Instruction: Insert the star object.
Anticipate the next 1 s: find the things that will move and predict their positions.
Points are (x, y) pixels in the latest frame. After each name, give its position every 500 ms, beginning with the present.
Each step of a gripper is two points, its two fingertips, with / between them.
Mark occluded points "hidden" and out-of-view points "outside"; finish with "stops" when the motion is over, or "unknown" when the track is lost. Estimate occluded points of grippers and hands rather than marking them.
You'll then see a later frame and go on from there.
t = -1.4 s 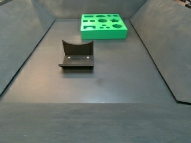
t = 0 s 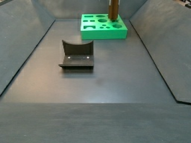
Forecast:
brown star peg: (113, 9) (115, 11) (116, 14)
robot gripper: (110, 5)/(119, 5) (112, 8)/(121, 8) (113, 12)/(122, 11)

